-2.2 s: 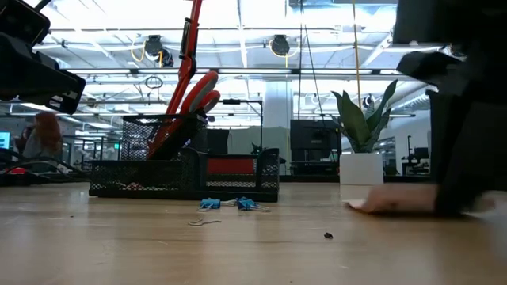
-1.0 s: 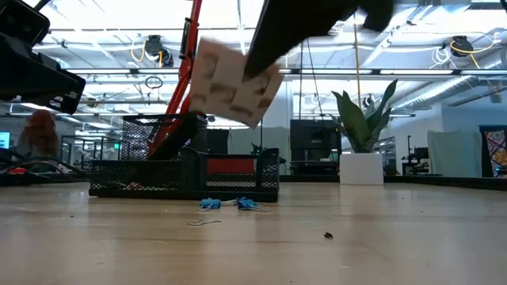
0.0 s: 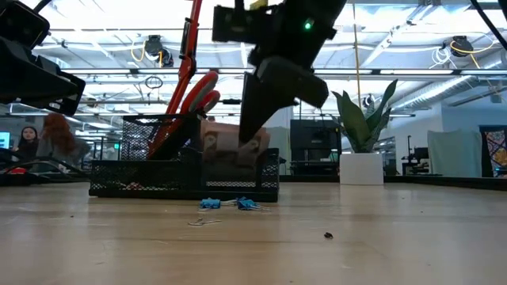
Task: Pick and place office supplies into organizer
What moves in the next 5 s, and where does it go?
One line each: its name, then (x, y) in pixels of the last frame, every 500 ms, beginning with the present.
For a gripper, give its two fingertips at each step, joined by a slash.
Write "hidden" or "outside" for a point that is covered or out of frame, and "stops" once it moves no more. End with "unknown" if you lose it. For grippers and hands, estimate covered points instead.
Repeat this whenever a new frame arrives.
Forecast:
pink sticky note pad: (234, 150) (231, 165) (230, 175) (230, 183) (232, 186) (236, 185) (240, 185) (246, 184) stops
black mesh desk organizer: (184, 166) (184, 166) (184, 166) (185, 166) (187, 166) (189, 166) (192, 166) (196, 166) stops
robot's left gripper: (72, 86)/(65, 84) (72, 86)/(65, 84) (68, 85)/(61, 82) (68, 85)/(61, 83) (68, 85)/(61, 83) (68, 84)/(61, 81) (68, 84)/(61, 81) (68, 84)/(61, 81) (68, 84)/(61, 82) (55, 74)/(47, 72) (49, 7)/(42, 7)
robot's right gripper: (242, 134)/(242, 134) (237, 156)/(237, 156) (243, 176)/(243, 175) (241, 170)/(241, 164) (207, 87)/(211, 94) (238, 157)/(238, 157) (267, 189)/(267, 189) (252, 159)/(252, 159) (261, 117)/(273, 130) (247, 160)/(266, 165) (246, 171)/(262, 170)

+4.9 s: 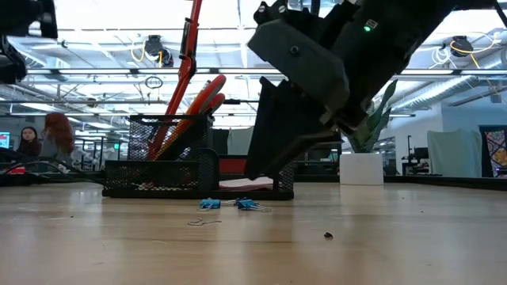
blue binder clip: (249, 204) (249, 204) (249, 204) (249, 204) (249, 204) (249, 205) (250, 205) (253, 201) (242, 166) (164, 105) (162, 147)
robot's left gripper: (37, 5)/(29, 3) (94, 12)/(90, 11) (91, 51)/(86, 50) stops
robot's right gripper: (246, 171)/(263, 170) (233, 165)/(251, 168) (257, 198)/(272, 195) (233, 206)/(251, 202) (249, 228)/(267, 222) (283, 258)/(296, 247) (288, 254)/(295, 247) (273, 226)/(277, 224) (243, 167)/(247, 168) (169, 97)/(173, 100) (167, 125)/(171, 126)

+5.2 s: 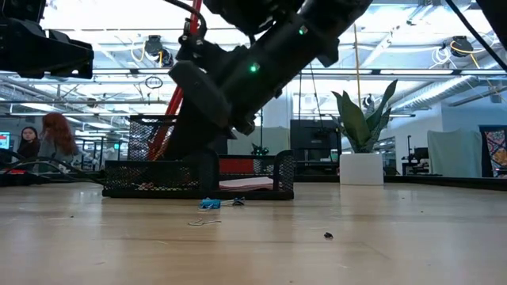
blue binder clip: (161, 164) (160, 167) (160, 175) (159, 184) (159, 185) (159, 185) (159, 185) (159, 185) (159, 185) (161, 185) (166, 184)
robot's left gripper: (91, 54)/(86, 53) (91, 56)/(86, 55) (91, 56)/(86, 55) (91, 56)/(86, 55) (91, 53)/(86, 52) (71, 41)/(65, 40) (63, 54)/(54, 51) (176, 123)/(172, 122) (239, 159)/(227, 160) (238, 190)/(230, 193) (247, 190)/(241, 195)
robot's right gripper: (168, 150)/(172, 150) (171, 156)/(175, 156) (172, 159)/(176, 159) (170, 159)/(177, 159) (158, 69)/(165, 74) outside (305, 46)/(305, 47) (305, 59)/(304, 59) (306, 53)/(306, 53) (307, 48)/(307, 48) (360, 36)/(360, 36)

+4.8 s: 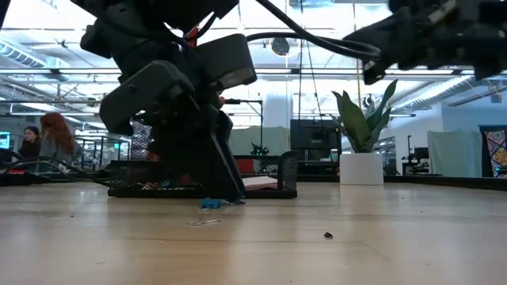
blue binder clip: (238, 201) (238, 201) (238, 201) (238, 201) (238, 201) (237, 201) (218, 147) (180, 105) (161, 162) (163, 159) (168, 149)
blue binder clip: (210, 204) (210, 204) (210, 204) (210, 204) (210, 204) (210, 204) (200, 206) (185, 207) stops
robot's left gripper: (244, 192)/(238, 196) (242, 190)/(235, 194) (244, 190)/(238, 194) (247, 209)/(242, 215) (228, 216)/(222, 221) (220, 221)/(216, 224) (231, 133)/(229, 132) (184, 107)/(183, 107) (164, 165)/(163, 166) (168, 162)/(160, 167) (175, 145)/(167, 149)
robot's right gripper: (340, 38)/(340, 39) (362, 34)/(362, 34) stops

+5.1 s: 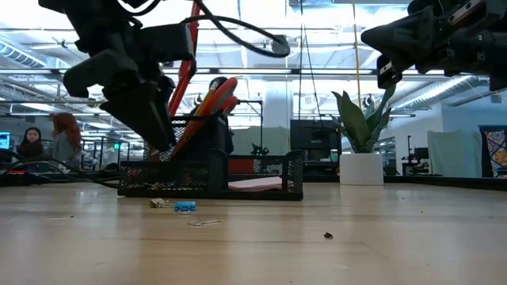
robot's left gripper: (174, 146)/(166, 150) (170, 149)/(165, 151) (174, 146)/(164, 152) (177, 144)/(171, 147) (174, 144)/(179, 141) (169, 146)/(174, 143) (168, 146)/(175, 142) (169, 148)/(185, 141) stops
robot's right gripper: (362, 33)/(362, 33) (362, 32)/(362, 33) (362, 32)/(362, 33) (363, 32)/(362, 33) (363, 32)/(362, 33) (363, 32)/(362, 32) (363, 32)/(362, 32) (365, 31)/(364, 31) (246, 19)/(246, 19) (211, 81)/(211, 81) (212, 88)/(212, 88)

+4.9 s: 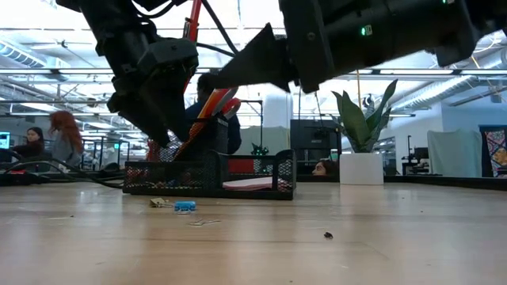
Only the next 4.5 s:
blue binder clip: (171, 142) (174, 142) (177, 140) (179, 139) (181, 137) (181, 137) (177, 182) stops
robot's left gripper: (170, 147)/(187, 140) (176, 144)/(196, 135) (181, 142)/(202, 131) (185, 139)/(206, 127) (185, 138)/(206, 126) (184, 137)/(204, 125) (191, 130)/(208, 117) (179, 65)/(179, 51) (110, 101)/(107, 103) (110, 155)/(111, 155)
robot's right gripper: (214, 81)/(214, 81) (178, 98)/(179, 98) (179, 114)/(180, 114) (183, 124)/(184, 124) (185, 127)/(185, 127) (188, 129)/(189, 129) (182, 127)/(182, 127) (155, 80)/(155, 80) (267, 63)/(268, 63) (257, 148)/(257, 148)

